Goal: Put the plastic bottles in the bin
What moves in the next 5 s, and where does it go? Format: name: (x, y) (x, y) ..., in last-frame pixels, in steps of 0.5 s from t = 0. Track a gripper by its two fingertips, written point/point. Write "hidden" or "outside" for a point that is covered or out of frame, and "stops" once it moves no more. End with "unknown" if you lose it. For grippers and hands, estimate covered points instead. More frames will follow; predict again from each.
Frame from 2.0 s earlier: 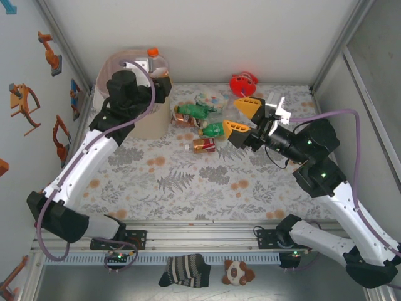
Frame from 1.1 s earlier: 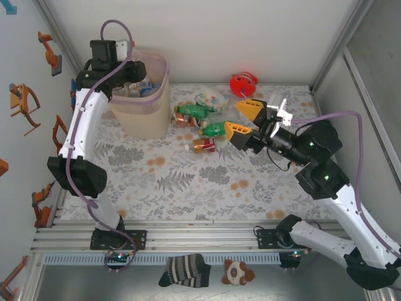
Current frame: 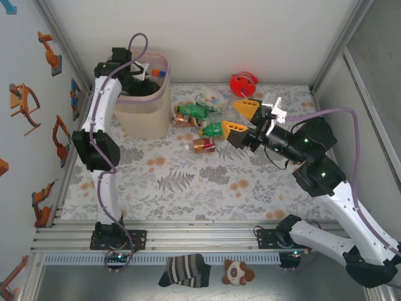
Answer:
robot's left gripper: (153, 96)/(160, 95) (152, 99)/(161, 101) (145, 92)/(161, 96) (154, 83)/(162, 84) (160, 89)/(164, 90) (154, 83)/(159, 84) (145, 90)/(151, 92) (129, 117)/(137, 120) (131, 124)/(140, 128) stops
robot's right gripper: (223, 122)/(234, 106) (221, 121)/(231, 105) (222, 120)/(232, 104) (223, 120)/(233, 104) (224, 120)/(234, 104) (223, 108)/(238, 99) (216, 112)/(232, 112) (222, 107)/(234, 115) (233, 106)/(239, 118) (232, 107)/(235, 120) (230, 106)/(232, 119)

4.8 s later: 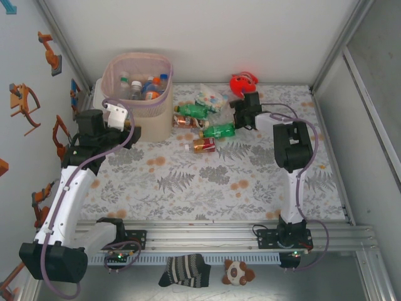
clear bottle with white and blue cap: (223, 115) (222, 115) (223, 113) (219, 114) (216, 115) (212, 115) (206, 122) (204, 124) (193, 113) (170, 95) (154, 91)
robot's left gripper: (130, 123)/(139, 127) (129, 123)/(139, 127) (128, 123)/(139, 128) (134, 118)/(146, 125) (163, 110)/(174, 122) (192, 109)/(199, 128) (210, 121)/(211, 138) (210, 123)/(211, 137) (202, 121)/(205, 134) (158, 82)/(168, 90) (131, 70)/(143, 72)
robot's right gripper: (231, 106)/(234, 120) (230, 107)/(232, 118) (234, 102)/(236, 113) (241, 80)/(247, 88) (228, 88)/(234, 89) (213, 106)/(216, 100) (207, 116)/(209, 107) (206, 118)/(209, 108) (211, 120)/(218, 105) (216, 119)/(225, 104) (217, 120)/(226, 106)

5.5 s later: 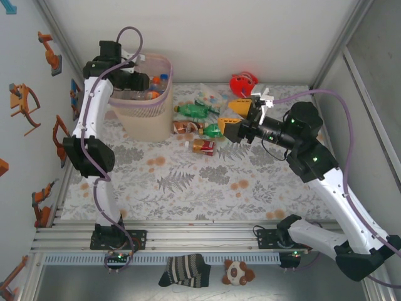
clear bottle with white and blue cap: (138, 87) (138, 88) (137, 90) (138, 92) (140, 92) (141, 92) stops
robot's left gripper: (137, 84)/(147, 85) (133, 98)/(145, 100) (130, 94)/(148, 98) (132, 86)/(145, 89) (138, 90)/(146, 92) (141, 91)/(147, 93) (136, 88)/(147, 90) (157, 78)/(162, 79) (164, 83)/(166, 84) (159, 80)/(162, 81) (144, 82)/(149, 83)

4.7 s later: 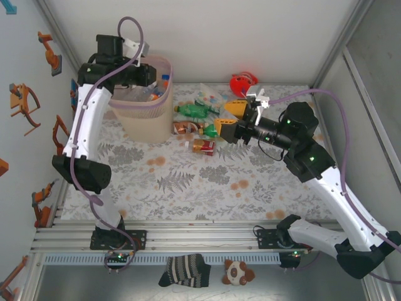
robot's left gripper: (153, 74)/(156, 75) (138, 89)/(142, 90) (140, 93)/(143, 94) (140, 84)/(144, 85) (170, 88)/(175, 91) (195, 113)/(199, 127) (206, 134)/(204, 151) (208, 138)/(206, 155) (211, 144)/(209, 158) (209, 147)/(207, 161) (208, 149)/(207, 159)
robot's right gripper: (215, 121)/(224, 107) (214, 121)/(223, 108) (212, 121)/(221, 108) (211, 121)/(221, 108) (214, 119)/(225, 107) (223, 116)/(235, 104) (223, 117)/(235, 106) (224, 119)/(236, 107) stops

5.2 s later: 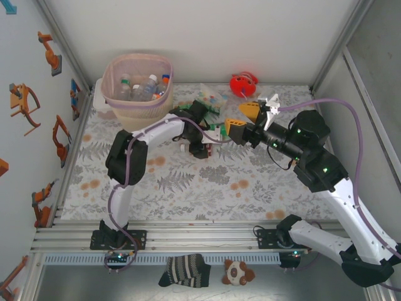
amber bottle with red label: (197, 149) (198, 129) (178, 92) (145, 74) (129, 77) (128, 85) (128, 89) (128, 89) (127, 90) (124, 93) (121, 95)
robot's left gripper: (208, 145)/(207, 156) (212, 120)/(211, 133) (186, 80)/(192, 96) (142, 60)/(154, 70) (130, 66)/(142, 71) (128, 78)/(141, 82) (123, 68)/(138, 73) (133, 53)/(141, 56) (139, 70)/(144, 72) (134, 78)/(140, 80) (125, 78)/(135, 80)
robot's right gripper: (226, 120)/(239, 108) (226, 119)/(238, 107) (225, 119)/(237, 107) (223, 119)/(235, 107) (222, 119)/(234, 107) (217, 120)/(229, 109) stops

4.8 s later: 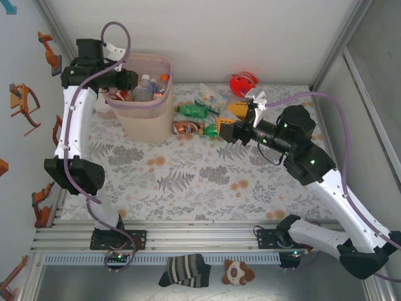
amber bottle with red label: (122, 94) (121, 95) (124, 97) (127, 100) (128, 100) (129, 100) hidden (130, 100) stops
robot's left gripper: (127, 77)/(136, 80) (122, 81)/(133, 84) (117, 86)/(126, 88) (130, 92)/(134, 93) (129, 90)/(135, 92) (124, 82)/(133, 85) (161, 99)/(169, 104) (196, 114)/(203, 122) (217, 115)/(223, 127) (218, 123)/(224, 136) (219, 128)/(223, 139)
robot's right gripper: (216, 120)/(228, 108) (215, 120)/(227, 109) (215, 120)/(226, 109) (215, 120)/(226, 109) (215, 121)/(226, 109) (214, 115)/(228, 106) (219, 113)/(235, 108) (238, 112)/(255, 113) (254, 113)/(271, 115) (256, 117)/(273, 119) (256, 119)/(273, 121)

